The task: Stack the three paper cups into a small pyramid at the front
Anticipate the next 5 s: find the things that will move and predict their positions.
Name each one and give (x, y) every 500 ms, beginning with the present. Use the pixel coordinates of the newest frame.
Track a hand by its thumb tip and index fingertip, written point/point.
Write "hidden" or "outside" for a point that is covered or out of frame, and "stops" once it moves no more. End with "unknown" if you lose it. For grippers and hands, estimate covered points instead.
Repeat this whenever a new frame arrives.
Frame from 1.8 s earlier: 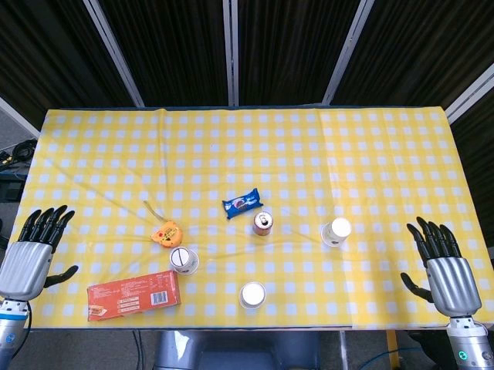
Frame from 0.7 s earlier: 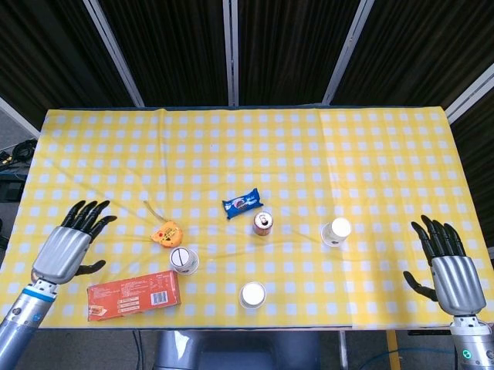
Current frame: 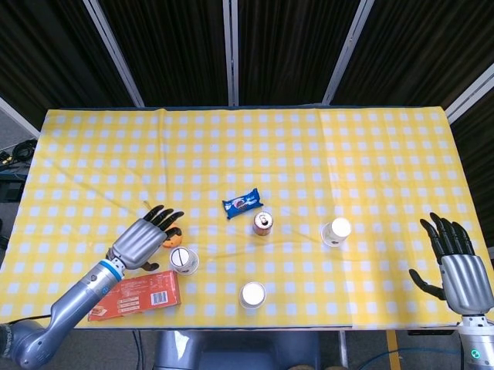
white paper cup with black line: (184, 261) (184, 261) (191, 260) (199, 264) (216, 289) (224, 295) stops
left hand: (158, 265)/(180, 234) (172, 272)/(194, 244) (179, 271)/(197, 246) (187, 275)/(203, 254) (202, 299)/(220, 280) (211, 305)/(228, 287) (210, 305)/(239, 275) (162, 290)/(183, 248) (117, 278)/(126, 227) (102, 276)/(105, 223) (102, 276)/(105, 223)
right hand: (410, 270)/(421, 220) (411, 269)/(423, 219) (412, 269)/(424, 218) (412, 268)/(425, 218) (413, 268)/(426, 217) (414, 268)/(427, 217) (414, 268)/(428, 217) (404, 269)/(415, 218) (380, 263)/(382, 218) (346, 252)/(338, 216) (340, 245)/(332, 212)

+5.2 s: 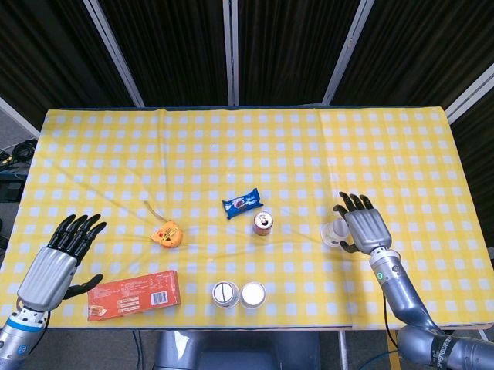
white paper cup with green print: (336, 232) (336, 232) (327, 233) (306, 232) (277, 261) (266, 280) (263, 286) (260, 289) (254, 290) (250, 293) (248, 294)
right hand: (341, 242)/(333, 210) (344, 241)/(337, 213) (334, 242)/(328, 220) (315, 245)/(307, 221) (291, 276)/(279, 251) (282, 293)/(267, 270) (278, 298)/(263, 275) (274, 299)/(260, 278) (269, 301)/(254, 278) (264, 303)/(250, 281) (262, 304)/(247, 283)

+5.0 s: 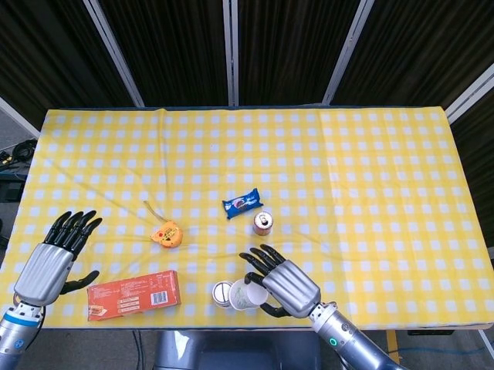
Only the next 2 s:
right hand: (262, 304)/(247, 283) (262, 303)/(243, 277) (267, 300)/(242, 265) (310, 273)/(291, 227) (380, 264)/(381, 216)

